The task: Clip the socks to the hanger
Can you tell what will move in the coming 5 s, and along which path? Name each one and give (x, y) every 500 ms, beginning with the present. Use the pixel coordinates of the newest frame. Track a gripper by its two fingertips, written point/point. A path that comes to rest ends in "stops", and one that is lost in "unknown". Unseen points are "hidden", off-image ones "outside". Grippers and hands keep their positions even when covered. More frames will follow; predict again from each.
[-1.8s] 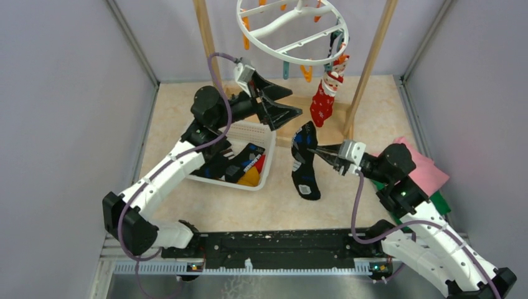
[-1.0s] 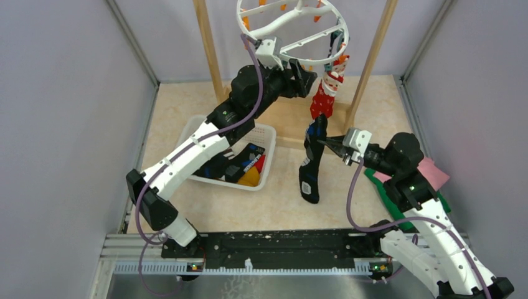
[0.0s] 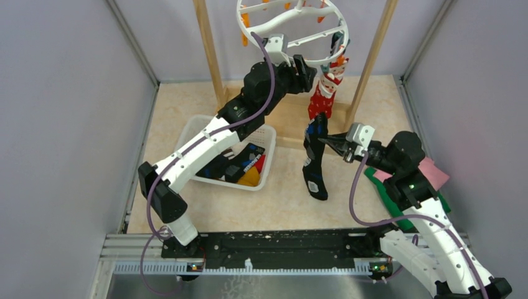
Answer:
black sock with blue and grey patches: (315, 156) (315, 155) (315, 152) (312, 135) (312, 124) (310, 121) (310, 119) (309, 119) (310, 118) (321, 115) (344, 108)
red Santa sock: (327, 92) (327, 92) (328, 92) (331, 91) (332, 90) (333, 90) (333, 90) (332, 90) (331, 90) (330, 88) (339, 84)
robot's left gripper: (298, 69)/(315, 70) (302, 66)/(311, 67) (303, 65)/(310, 65) (304, 64)/(310, 64) (304, 67)/(311, 66) (305, 68)/(311, 67) (306, 68)/(312, 68) (306, 69)/(312, 68) (299, 74)/(317, 72) (279, 93)/(303, 98) (262, 120)/(284, 131)
robot's right gripper: (319, 136)/(320, 135) (319, 135)/(320, 134) (317, 133)/(317, 133) (314, 111)/(314, 110) (310, 99)/(311, 99) (309, 97)/(309, 96) (309, 93)/(309, 92) (308, 92)/(309, 91) (309, 92)/(309, 91) (324, 87)/(325, 86) (355, 78)/(355, 78)

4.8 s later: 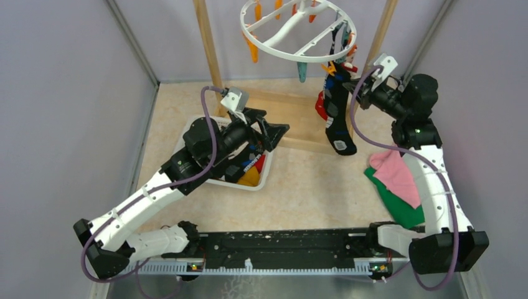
black sock with blue and grey patches: (338, 109) (352, 104) (351, 100) (342, 103) (335, 107) stops
red Santa sock: (334, 86) (343, 81) (331, 81) (323, 83) stops
robot's left gripper: (266, 112)/(288, 125) (253, 129)/(275, 139) (243, 133)/(266, 141) (239, 138)/(262, 144) (236, 140)/(260, 145) (231, 144)/(253, 145) (223, 155)/(242, 154) (237, 153)/(253, 156) (241, 154)/(256, 156) (246, 152)/(252, 151) (248, 141)/(248, 141)
robot's right gripper: (344, 82)/(344, 81) (363, 72)/(363, 71) (359, 68)/(360, 67) (356, 75)/(361, 70) (350, 98)/(362, 85) (339, 134)/(347, 119) (322, 159)/(326, 144) (319, 162)/(323, 148) stops

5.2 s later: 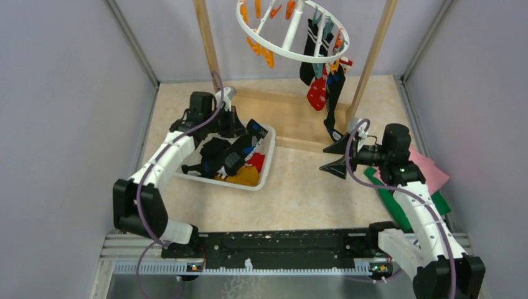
black sock with blue patches and white lettering: (235, 153) (253, 131) (270, 115) (282, 118) (288, 122) (286, 125) (301, 145) (300, 156) (306, 162) (306, 167) (308, 170)
robot's left gripper: (247, 132)/(247, 132) (245, 111)/(245, 111) (266, 105)/(266, 105) (284, 109)/(284, 109) (284, 108)/(284, 108) (284, 107)/(284, 107) (265, 112)/(270, 128) (294, 121)/(294, 128) (321, 135)/(320, 138) (313, 132)/(313, 136) (286, 115)/(292, 127)
robot's right gripper: (319, 166)/(322, 150) (308, 163)/(310, 144) (298, 125)/(302, 103) (304, 111)/(306, 98) (304, 112)/(307, 100) (305, 110)/(305, 109) (307, 125)/(307, 124) (308, 140)/(308, 139) (308, 144)/(308, 143) (313, 151)/(313, 150) (317, 153)/(317, 152)

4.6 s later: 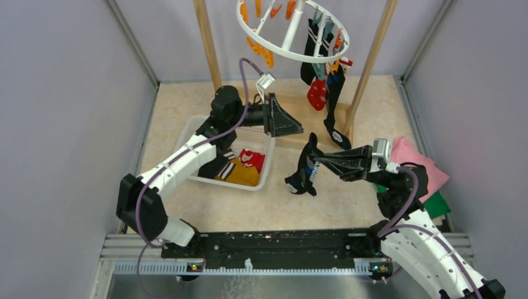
black sock with blue patches and white lettering: (305, 168) (309, 171) (311, 171) (312, 170) (312, 170) (312, 168) (314, 165) (315, 162) stops
red Santa sock: (323, 86) (323, 86) (323, 86) (324, 85) (329, 85) (337, 85) stops
robot's left gripper: (302, 126)/(304, 130) (289, 107)/(297, 122) (309, 78)/(329, 83) (308, 67)/(327, 70) (312, 63)/(328, 67) (302, 84)/(321, 91) (298, 71)/(320, 81) (309, 69)/(329, 80) (310, 59)/(329, 69) (313, 61)/(329, 70) (315, 58)/(329, 66)
robot's right gripper: (314, 155)/(315, 154) (319, 150)/(319, 149) (323, 143)/(323, 142) (324, 142)/(325, 141) stops

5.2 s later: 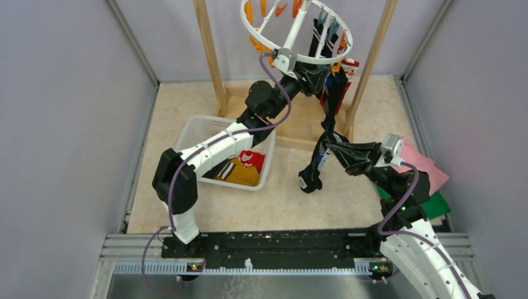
black sock with blue patches and white lettering: (316, 161) (316, 160) (317, 159) (317, 159) (318, 143) (316, 131) (314, 122) (313, 118) stops
white round clip hanger: (296, 23) (295, 23) (294, 23) (293, 23) (288, 22) (283, 21) (280, 20) (280, 20) (281, 20) (282, 20) (287, 22)
red Santa sock: (339, 87) (336, 87) (332, 87) (328, 87) (335, 86) (325, 86) (318, 85) (318, 84) (318, 83) (320, 83) (334, 85)
robot's left gripper: (318, 60)/(330, 67) (320, 61)/(328, 65) (320, 59)/(328, 63) (322, 59)/(326, 61) (316, 59)/(321, 60) (312, 58)/(317, 59) (313, 58)/(317, 59) (313, 58)/(318, 59) (313, 59)/(318, 59) (313, 59)/(318, 59) (303, 66)/(319, 66)
robot's right gripper: (328, 140)/(328, 139) (328, 140)/(329, 139) (328, 140)/(329, 139) (328, 139)/(328, 138) (321, 119)/(321, 118) (318, 106)/(319, 105) (317, 95)/(317, 94) (318, 89)/(318, 88) (317, 84)/(318, 83) stops

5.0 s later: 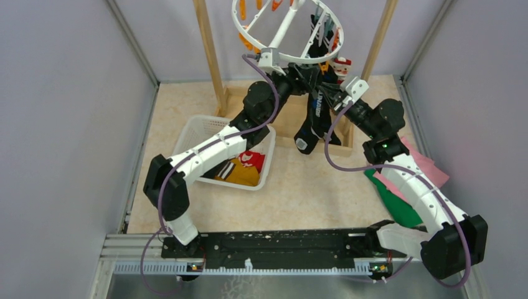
black sock with blue and grey patches: (328, 104) (328, 104) (329, 104) (328, 103) (326, 102) (324, 102) (322, 101) (317, 103) (317, 103) (320, 102) (324, 102)
black sock with blue patches and white lettering: (313, 115) (310, 115) (309, 112) (310, 111) (307, 113) (303, 115) stops
robot's left gripper: (302, 67)/(318, 67) (283, 83)/(303, 87) (254, 117)/(274, 128) (252, 130)/(272, 141) (256, 129)/(276, 140) (259, 120)/(280, 130) (253, 117)/(275, 127) (255, 115)/(277, 124) (254, 116)/(276, 125) (245, 116)/(267, 126) (233, 124)/(256, 134)
robot's right gripper: (318, 82)/(319, 82) (316, 85)/(320, 81) (321, 114)/(336, 96) (331, 135)/(345, 126) (324, 130)/(335, 118) (314, 123)/(321, 109) (293, 133)/(297, 119) (276, 136)/(279, 128) (276, 145)/(280, 133) (297, 143)/(299, 137) (281, 124)/(284, 119)

